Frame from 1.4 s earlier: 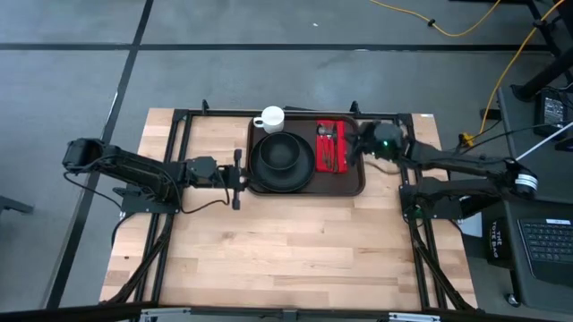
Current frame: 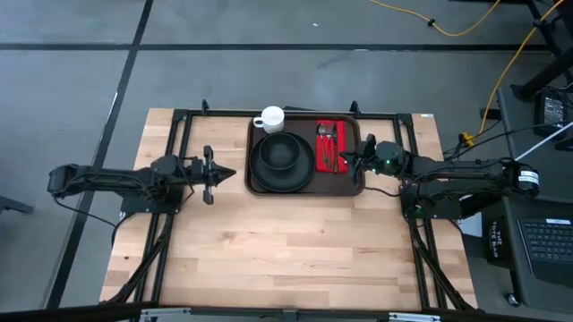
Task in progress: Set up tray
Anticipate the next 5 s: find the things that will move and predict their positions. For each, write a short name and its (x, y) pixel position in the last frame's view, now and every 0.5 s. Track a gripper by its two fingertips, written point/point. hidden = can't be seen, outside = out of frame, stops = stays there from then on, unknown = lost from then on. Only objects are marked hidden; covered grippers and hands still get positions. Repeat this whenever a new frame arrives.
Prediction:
robot's left gripper: (237, 172)/(237, 172) (230, 168)/(230, 168) (226, 163)/(226, 163) (223, 154)/(223, 154) stops
robot's right gripper: (339, 154)/(339, 153) (339, 154)/(339, 154) (339, 155)/(339, 155) (334, 159)/(334, 158) (332, 171)/(332, 171) (333, 181)/(333, 181) (364, 207)/(364, 207) (375, 211)/(374, 211) (363, 201)/(363, 200) stops

